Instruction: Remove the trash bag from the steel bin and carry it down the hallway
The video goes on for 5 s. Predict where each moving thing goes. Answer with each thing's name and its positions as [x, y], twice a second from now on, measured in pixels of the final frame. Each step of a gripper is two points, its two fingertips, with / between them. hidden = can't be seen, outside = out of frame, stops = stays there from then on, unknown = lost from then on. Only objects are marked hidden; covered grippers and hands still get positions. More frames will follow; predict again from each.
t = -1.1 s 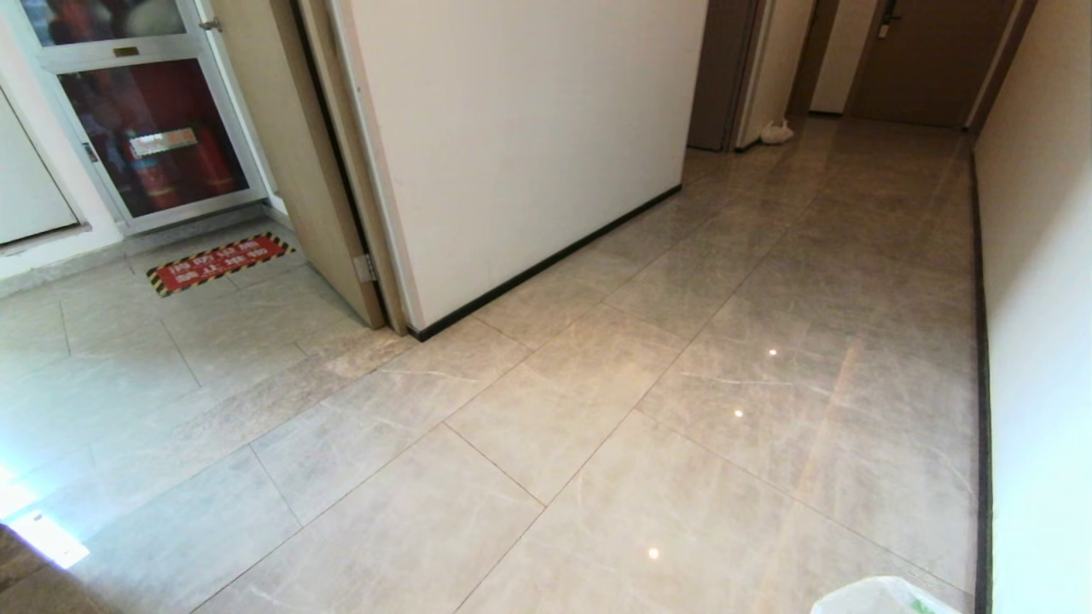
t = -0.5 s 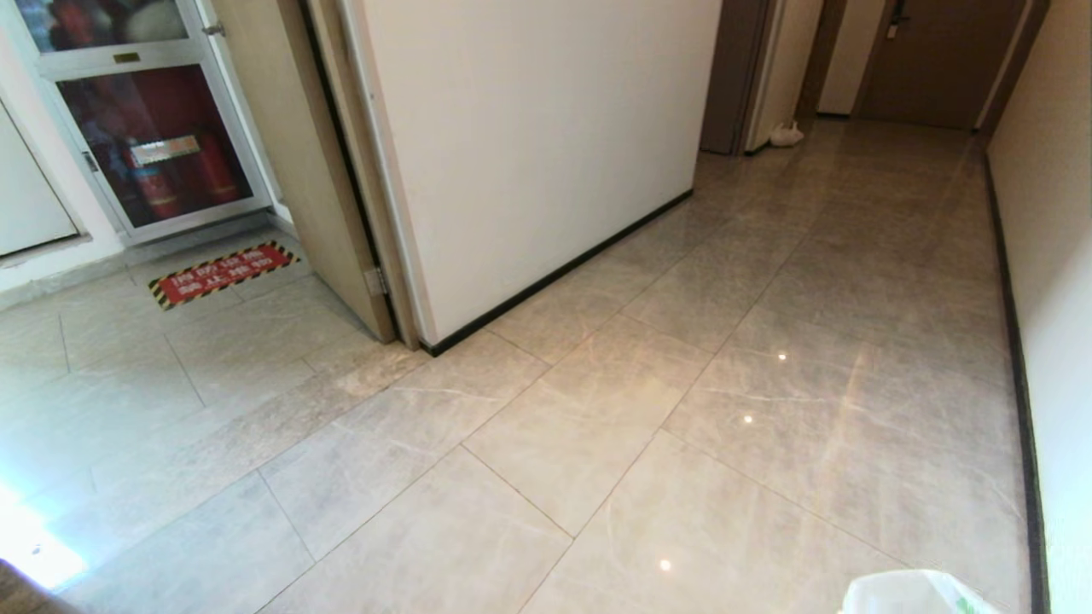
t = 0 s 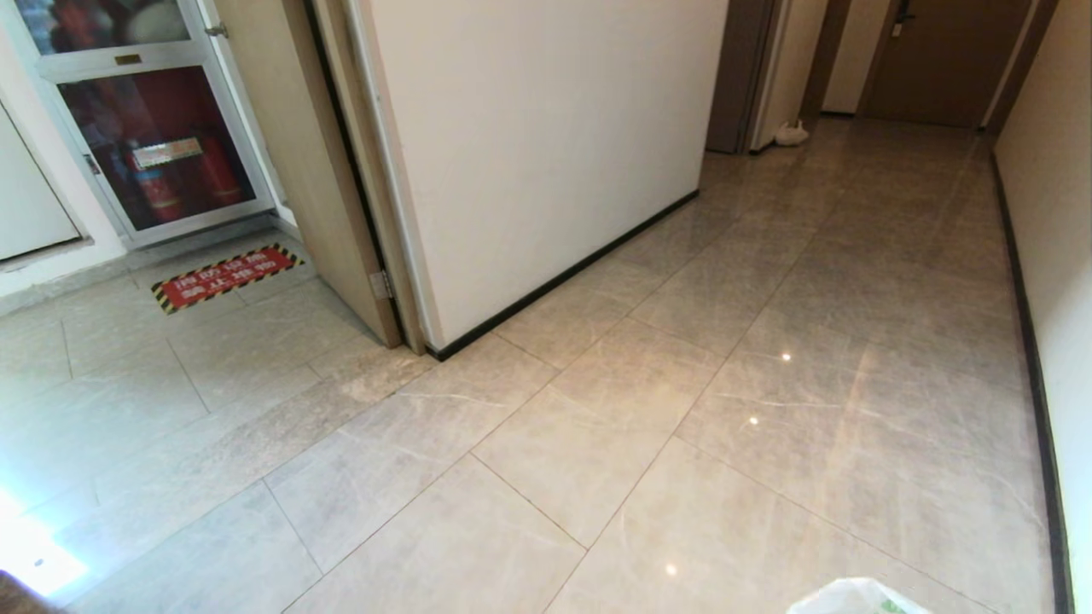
white plastic bag with green print: [857, 599] [899, 594] [886, 602] [878, 595] [886, 589] [902, 575] [911, 548] [796, 507] [727, 481] stops
robot's right gripper: outside outside outside outside outside outside outside [886, 407]/[889, 406] [815, 428]/[856, 415] [869, 443]/[938, 419] [1026, 608]/outside

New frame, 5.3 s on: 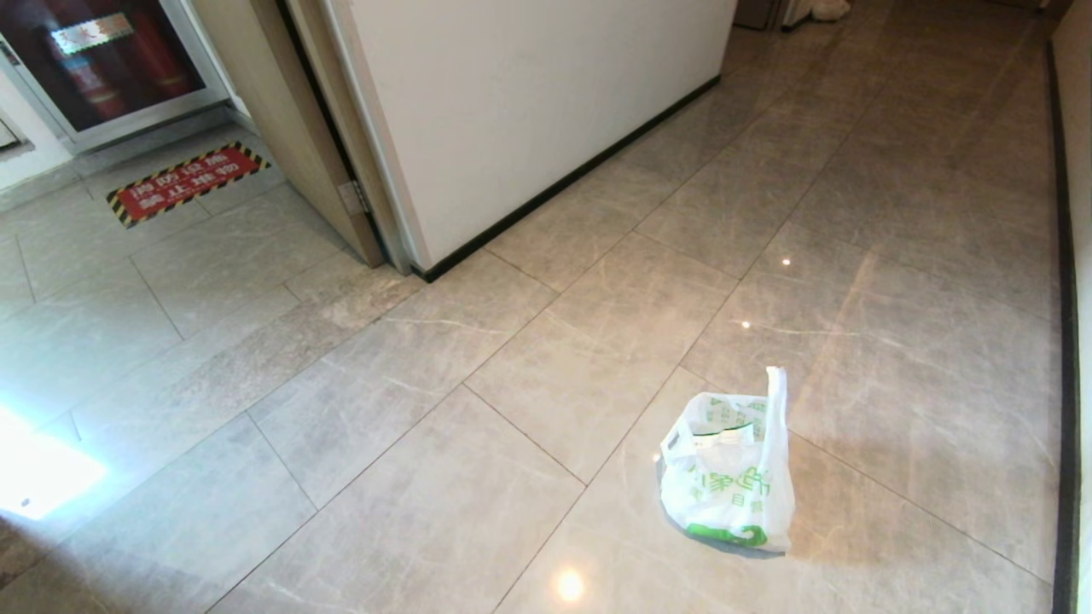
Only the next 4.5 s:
white plastic bag with green print: [729, 472] [729, 472] [729, 472] [729, 472] [729, 472] [727, 482] [725, 503] [723, 526] [723, 543] [722, 549]

